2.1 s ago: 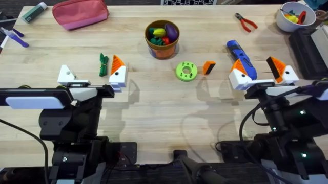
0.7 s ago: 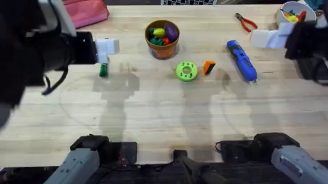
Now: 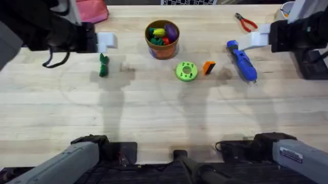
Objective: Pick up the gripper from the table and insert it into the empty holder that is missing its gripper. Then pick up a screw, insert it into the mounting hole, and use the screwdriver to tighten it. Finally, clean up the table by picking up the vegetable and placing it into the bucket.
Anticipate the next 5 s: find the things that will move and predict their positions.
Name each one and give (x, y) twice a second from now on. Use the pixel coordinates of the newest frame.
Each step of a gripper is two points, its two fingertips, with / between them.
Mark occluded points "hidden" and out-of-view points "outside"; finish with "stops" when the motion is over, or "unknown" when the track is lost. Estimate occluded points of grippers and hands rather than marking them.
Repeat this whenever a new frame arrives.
left gripper: (75, 53)/(112, 50) (80, 55)/(109, 58) (82, 58)/(111, 63) (85, 60)/(113, 67) (92, 61)/(109, 66) (96, 59)/(101, 65) (90, 50)/(97, 56) (85, 40)/(102, 45) (85, 35)/(117, 39) (92, 36)/(130, 42) (96, 33)/(134, 39)
right gripper: (241, 51)/(275, 51) (241, 51)/(275, 51) (241, 51)/(275, 51) (241, 51)/(275, 51) (241, 51)/(275, 51) (241, 51)/(275, 51) (241, 51)/(275, 51) (241, 53)/(275, 54) (240, 58)/(274, 58) (240, 64)/(274, 64) (240, 67)/(274, 66)

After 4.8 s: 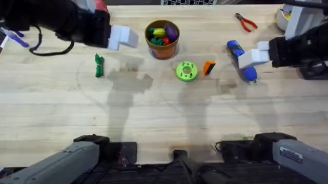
left gripper: (96, 40)/(134, 48) (94, 22)/(133, 27) (90, 31)/(136, 40) (85, 40)/(140, 53) (94, 48)/(148, 69) (112, 55)/(159, 87) (127, 62)/(168, 102) (131, 68)/(168, 105) (135, 72)/(168, 108) stops

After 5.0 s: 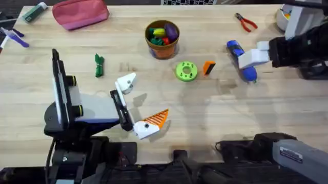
orange gripper finger with black pad: (209, 67) (209, 67) (209, 67) (209, 67) (209, 67) (209, 67) (209, 67) (209, 67) (209, 67) (209, 67) (201, 54)
right gripper: (240, 67)/(274, 66) (240, 67)/(274, 66) (240, 67)/(274, 66) (240, 69)/(272, 71) (221, 69)/(253, 68) (206, 63)/(236, 61) (203, 64)/(232, 63) (200, 67)/(225, 66) (206, 67)/(216, 67) (207, 67)/(213, 67) (199, 54)/(203, 56)

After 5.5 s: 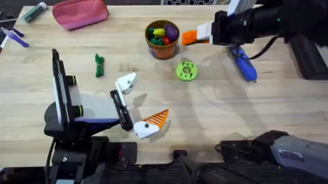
orange gripper finger with black pad: (192, 37) (167, 29) (160, 45) (161, 66) (160, 80) (155, 82) (149, 84) (147, 85) (146, 86) (145, 84) (142, 82)
right gripper: (189, 37)/(191, 42) (166, 31)/(169, 35) (164, 47)/(167, 51) (167, 66)/(169, 70) (166, 78)/(169, 82) (161, 79)/(164, 84) (156, 80)/(159, 85) (154, 81)/(157, 87) (153, 81)/(156, 87) (152, 79)/(155, 85) (148, 77)/(151, 83)

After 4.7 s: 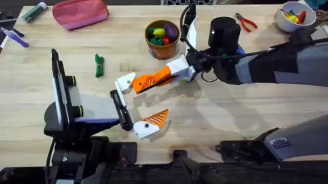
orange gripper finger with black pad: (145, 83) (140, 82) stops
left gripper: (135, 72)/(169, 108) (135, 72)/(168, 108) (135, 72)/(168, 108) (134, 72)/(168, 107) (134, 72)/(168, 107) (155, 81)/(169, 109) stops
right gripper: (151, 78)/(154, 84) (146, 77)/(149, 83) (143, 77)/(147, 83) (142, 76)/(145, 83) (139, 76)/(143, 83) (136, 73)/(149, 83) (141, 68)/(155, 81) (166, 58)/(182, 71) (192, 65)/(218, 61) (187, 73)/(210, 64) (186, 76)/(203, 69)

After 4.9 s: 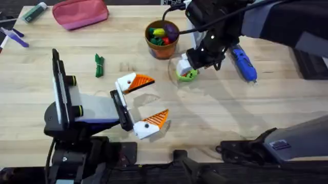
right gripper: (186, 76)/(204, 68) (187, 77)/(197, 73) (189, 76)/(192, 74) (189, 74)/(192, 73) (189, 73)/(193, 72) (174, 69)/(178, 68) (155, 64)/(159, 64) (139, 63)/(143, 64) (135, 74)/(138, 75) (132, 81)/(136, 80) (130, 83)/(134, 82)

